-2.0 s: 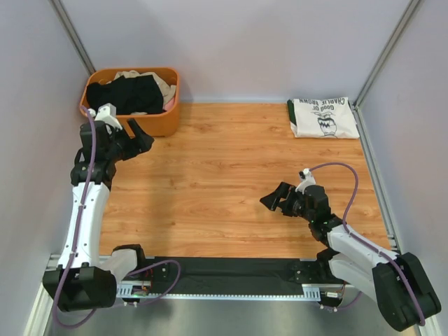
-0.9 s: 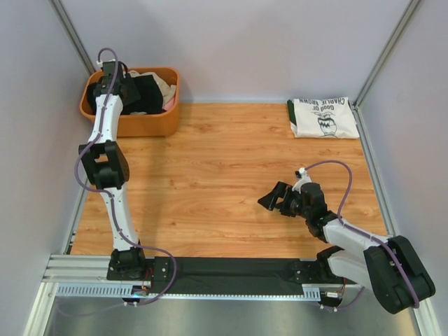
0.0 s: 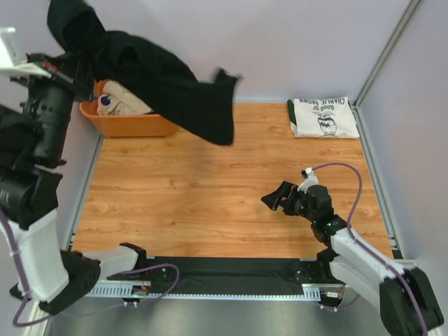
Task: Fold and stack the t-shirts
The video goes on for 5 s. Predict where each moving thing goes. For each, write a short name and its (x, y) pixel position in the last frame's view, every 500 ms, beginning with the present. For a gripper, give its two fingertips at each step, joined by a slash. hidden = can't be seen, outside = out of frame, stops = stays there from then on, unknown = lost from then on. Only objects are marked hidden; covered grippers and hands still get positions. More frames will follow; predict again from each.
black t-shirt with blue star print: (150, 76) (232, 219) (232, 220) (232, 220) (232, 220) (232, 220) (233, 220) (234, 219) (236, 208) (228, 209) (225, 211)
robot's left gripper: (96, 45)/(96, 45) (133, 179)/(158, 174) (158, 189)/(178, 185) (174, 184)/(193, 180) (180, 186)/(196, 183) (181, 185)/(196, 183) (186, 185)/(192, 184) (186, 179)/(186, 179) (136, 171)/(136, 171) (143, 198)/(155, 188) (191, 161)/(206, 160)
robot's right gripper: (262, 198)/(278, 202) (285, 191)/(301, 195) (262, 219)/(280, 222) (232, 211)/(248, 209) (229, 217)/(239, 215) (231, 218)/(241, 216) (235, 216)/(235, 216) (252, 201)/(252, 201) (318, 180)/(318, 180) (307, 197)/(307, 197) (293, 202)/(293, 202)

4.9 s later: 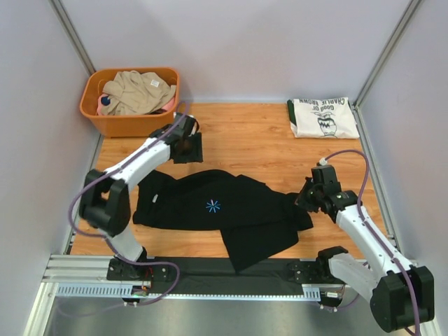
black t-shirt with blue star print: (225, 211) (225, 211) (225, 211) (225, 210) (228, 200) (243, 178) (257, 179) (277, 217) (284, 217) (286, 216) (264, 201)
robot's left gripper: (187, 162)/(201, 160) (209, 173)/(223, 175) (213, 171)/(226, 174) (223, 174)/(223, 174) (198, 138)/(198, 138) (121, 133)/(121, 133) (136, 48)/(136, 48) (166, 150)/(187, 148) (210, 174)/(230, 177) (221, 175)/(240, 177) (191, 152)/(209, 151)
robot's right gripper: (294, 202)/(294, 202) (292, 203)/(292, 203) (292, 202)/(292, 202) (291, 202)/(291, 202) (299, 171)/(299, 171) (372, 169)/(372, 169) (370, 79)/(370, 79) (317, 143)/(340, 155) (301, 166)/(322, 178) (277, 175)/(298, 182) (243, 158)/(262, 163)

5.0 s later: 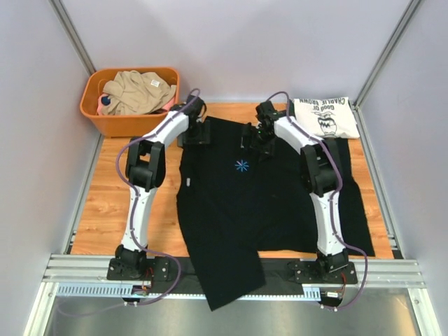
black t-shirt with blue star print: (262, 200) (249, 193) (249, 193) (249, 193) (249, 193) (251, 179) (248, 169) stops
robot's left gripper: (187, 150)/(206, 148) (173, 141)/(193, 139) (162, 206)/(185, 203) (172, 263)/(192, 264) (196, 269)/(196, 269) (190, 203)/(190, 203) (183, 190)/(183, 190) (185, 190)/(185, 190) (185, 193)/(185, 193) (184, 194)/(184, 194) (177, 191)/(177, 191)
robot's right gripper: (241, 155)/(259, 160) (236, 145)/(255, 150) (287, 173)/(311, 182) (303, 205)/(320, 223) (314, 207)/(329, 228) (310, 217)/(321, 236) (294, 176)/(308, 190) (308, 208)/(317, 220) (306, 212)/(312, 220) (311, 213)/(311, 213) (331, 207)/(331, 207)

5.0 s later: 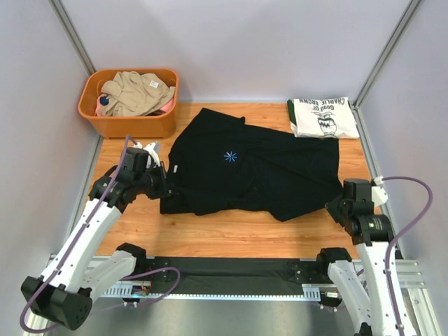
black t-shirt with blue star print: (249, 168) (253, 174) (251, 167) (251, 166) (251, 166) (251, 165) (252, 164) (264, 137) (241, 173) (242, 185) (242, 190)
robot's left gripper: (177, 191)/(177, 191) (172, 190)/(172, 190) (188, 151)/(188, 151) (182, 148)/(196, 145) (161, 187)/(180, 181) (165, 196)/(182, 187) (177, 178)/(177, 178) (168, 117)/(168, 117) (155, 184)/(155, 184) (161, 212)/(163, 211) (152, 180)/(164, 173)
robot's right gripper: (329, 206)/(329, 206) (342, 213)/(342, 213) (339, 189)/(339, 189) (330, 161)/(343, 180) (322, 199)/(332, 219) (324, 207)/(325, 209) (324, 199)/(324, 199) (339, 136)/(339, 136) (327, 198)/(327, 198) (334, 197)/(341, 215) (340, 171)/(347, 194)

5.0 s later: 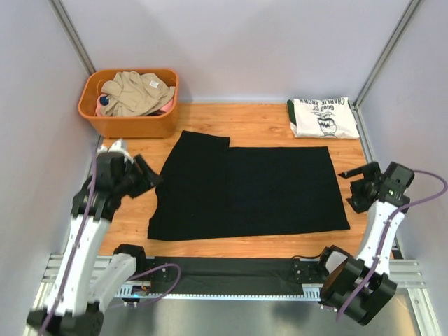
black t-shirt with blue star print: (242, 190) (242, 190) (242, 190) (242, 190) (243, 191) (243, 191) (242, 191) (245, 196) (247, 202) stops
robot's left gripper: (150, 184)/(162, 178) (181, 126)/(195, 125) (186, 131)/(202, 130) (192, 135)/(192, 135) (193, 142)/(193, 142) (195, 141)/(195, 141) (194, 138)/(194, 138) (187, 148)/(187, 148) (179, 174)/(179, 174) (163, 210)/(177, 208) (175, 208)/(186, 206)
robot's right gripper: (340, 174)/(347, 197) (317, 153)/(330, 171) (306, 156)/(322, 171) (311, 157)/(327, 172) (324, 136)/(338, 146) (326, 146)/(333, 150) (328, 149)/(328, 149) (330, 154)/(330, 154) (335, 169)/(335, 169) (330, 167)/(346, 183) (288, 176)/(305, 185)

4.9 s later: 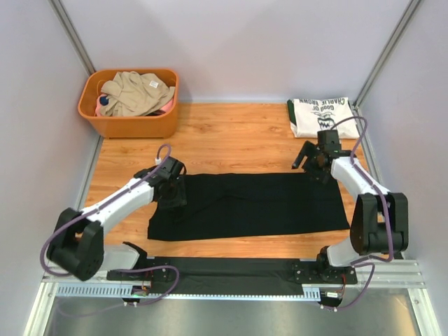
black t-shirt with blue star print: (248, 205) (244, 198) (240, 205) (238, 210) (241, 206) (247, 182) (249, 172) stops
robot's left gripper: (173, 208)/(185, 205) (188, 185)/(198, 184) (225, 131)/(240, 131) (163, 131)/(184, 130) (148, 180)/(168, 180) (152, 181)/(171, 183) (179, 193)/(196, 194) (207, 230)/(221, 230) (213, 241)/(226, 240) (217, 240)/(228, 238) (226, 237)/(226, 237)
robot's right gripper: (294, 168)/(311, 178) (259, 195)/(276, 200) (218, 212)/(240, 211) (222, 161)/(241, 160) (216, 159)/(232, 160) (235, 119)/(247, 127) (237, 111)/(251, 121) (279, 181)/(295, 192) (286, 225)/(298, 233) (278, 234)/(287, 239) (278, 234)/(287, 239)

